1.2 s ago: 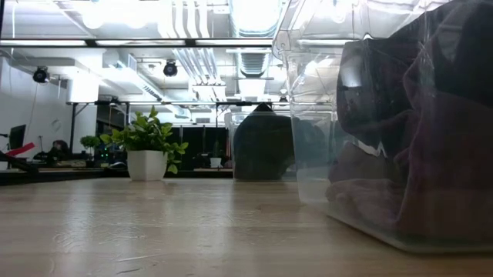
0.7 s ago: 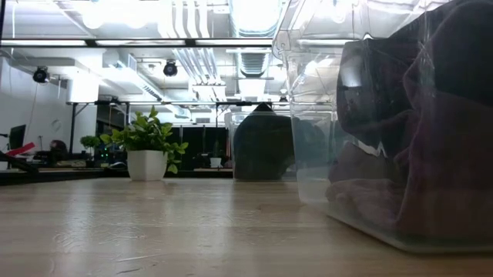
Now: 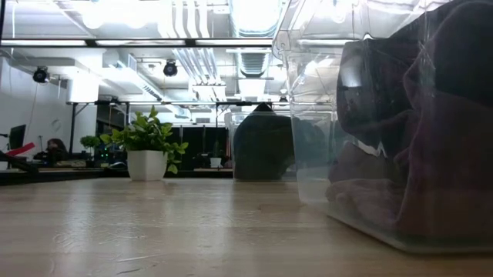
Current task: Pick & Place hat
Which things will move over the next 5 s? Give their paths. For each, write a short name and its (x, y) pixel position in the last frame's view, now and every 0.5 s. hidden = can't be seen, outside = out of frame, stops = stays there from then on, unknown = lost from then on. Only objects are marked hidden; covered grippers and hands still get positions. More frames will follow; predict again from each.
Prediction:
dark fabric hat: (404, 96) (404, 96) (404, 96) (404, 96) (396, 67) (405, 38) (408, 12) hidden hidden hidden hidden
clear plastic bin: (408, 123) (408, 123) (408, 123) (408, 123) (413, 123) (430, 123) (423, 123) (394, 122) stops
maroon garment: (431, 162) (431, 162) (431, 162) (431, 162) (434, 160) (443, 152) (425, 147) (383, 148) stops

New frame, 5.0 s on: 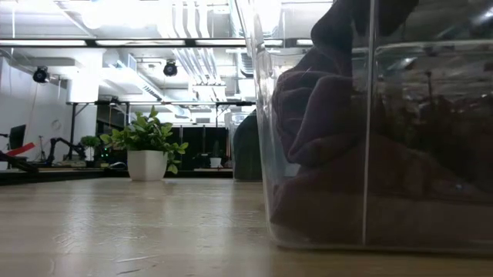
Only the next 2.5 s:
dark fabric hat: hidden hidden hidden (27, 2) (37, 15) (41, 31)

